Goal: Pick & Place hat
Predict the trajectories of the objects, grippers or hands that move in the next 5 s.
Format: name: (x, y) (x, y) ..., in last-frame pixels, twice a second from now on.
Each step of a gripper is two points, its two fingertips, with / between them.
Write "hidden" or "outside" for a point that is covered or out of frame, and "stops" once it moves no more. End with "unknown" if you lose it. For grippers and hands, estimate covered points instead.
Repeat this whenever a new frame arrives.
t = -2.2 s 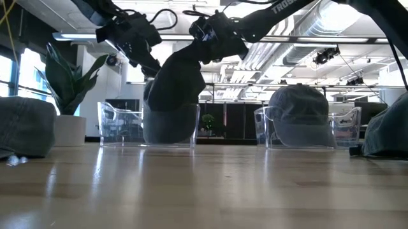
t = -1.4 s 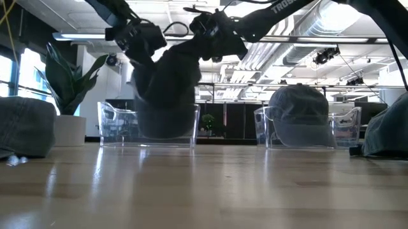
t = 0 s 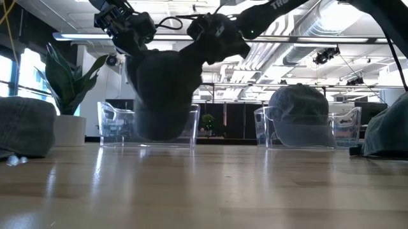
green baseball cap: (163, 93) (157, 102) (151, 107) (150, 110) (154, 115) (157, 118) stops
robot's left gripper: (143, 60)/(142, 59) (137, 72)/(137, 71) (134, 80)/(133, 79) (141, 84)/(140, 83) (145, 92)/(144, 91) (148, 90)/(147, 90) (168, 44)/(167, 36) (185, 15)/(179, 3) outside outside (254, 3)/outside
robot's right gripper: (181, 51)/(177, 57) (171, 65)/(171, 66) (169, 75)/(169, 75) (173, 76)/(174, 78) (177, 72)/(179, 77) (181, 63)/(183, 69) (202, 39)/(203, 47) (256, 38)/(259, 50) (358, 26)/(356, 44) (388, 29)/(376, 49) outside

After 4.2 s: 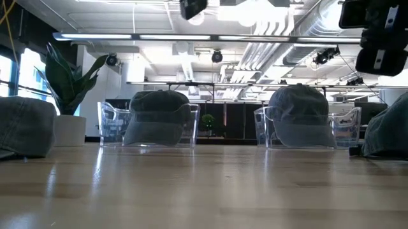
green baseball cap: (397, 128) (397, 128) (397, 128) (397, 128) (397, 130) (391, 103) (356, 72) (315, 66) (301, 67) (290, 95) (279, 123)
robot's left gripper: outside (251, 10)/outside (203, 30)/(208, 7) (61, 49)/(49, 37) (183, 23)/outside outside outside outside outside outside outside
robot's right gripper: (372, 12)/(366, 34) outside/(399, 58) outside (403, 42)/(380, 70) outside outside outside/(359, 4) outside outside outside outside/(331, 37)

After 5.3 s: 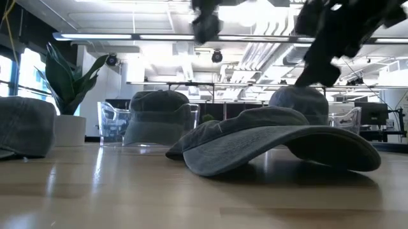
green baseball cap: (273, 139) (280, 138) (288, 134) (306, 82) (308, 55) (316, 25) (337, 1) (335, 1) hidden hidden hidden
robot's left gripper: (248, 3)/(249, 3) (203, 75)/(203, 75) (213, 53)/(213, 53) outside outside outside outside outside outside outside outside
robot's right gripper: (303, 65)/(296, 87) (271, 120)/(276, 140) (300, 96)/(300, 98) outside outside outside outside outside outside outside outside

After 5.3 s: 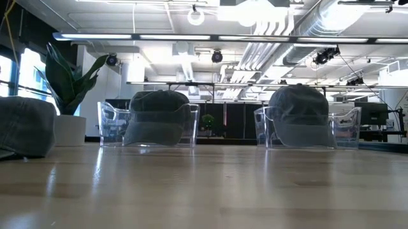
green baseball cap: hidden hidden hidden hidden hidden hidden (319, 0) (208, 10) (170, 53) (161, 67) (158, 85)
robot's left gripper: outside outside outside outside outside outside outside outside (171, 16)/(171, 16) (160, 38)/(160, 38) (152, 59)/(152, 59)
robot's right gripper: outside outside outside outside outside outside outside outside (173, 9)/(173, 9) (163, 31)/(162, 31) (161, 46)/(161, 46)

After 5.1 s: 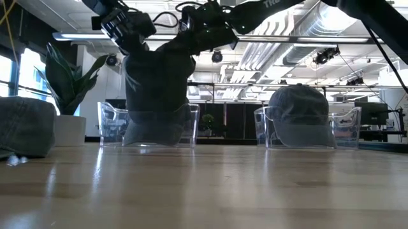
green baseball cap: (157, 88) (158, 94) (158, 99) (157, 102) (156, 103) (158, 99) (158, 104) (157, 110) (157, 112) stops
robot's left gripper: (151, 60)/(151, 60) (146, 65)/(146, 65) (151, 75)/(151, 72) (148, 79)/(147, 71) (152, 74)/(151, 66) (157, 59)/(155, 55) (157, 73)/(157, 73) (158, 81)/(158, 80) (156, 81)/(157, 74) (146, 80)/(147, 76) (150, 87)/(150, 87)
robot's right gripper: (161, 48)/(161, 48) (163, 54)/(163, 55) (165, 70)/(166, 71) (173, 64)/(174, 75) (171, 55)/(171, 64) (170, 53)/(170, 54) (173, 69)/(173, 69) (173, 66)/(175, 71) (164, 63)/(168, 71) (167, 81)/(170, 87) (173, 91)/(177, 94)

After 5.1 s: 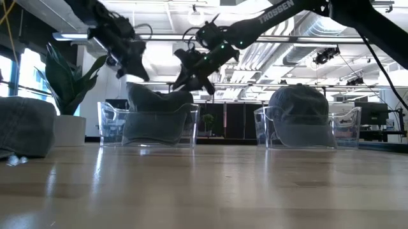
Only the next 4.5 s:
grey baseball cap: (19, 128) (19, 128) (19, 128) (19, 128) (19, 128) (19, 128) (21, 129) (24, 127) (66, 106) (136, 74)
robot's left gripper: (150, 79)/(150, 79) (140, 93)/(140, 93) (147, 96)/(147, 96) (150, 41)/(150, 41) (127, 24)/(127, 24) outside (14, 104)/outside outside (62, 8)/(61, 7) outside
robot's right gripper: (173, 87)/(178, 91) (169, 64)/(170, 71) (176, 52)/(178, 60) (186, 67)/(187, 75) (252, 54)/(251, 65) (293, 4)/(287, 22) outside outside outside outside

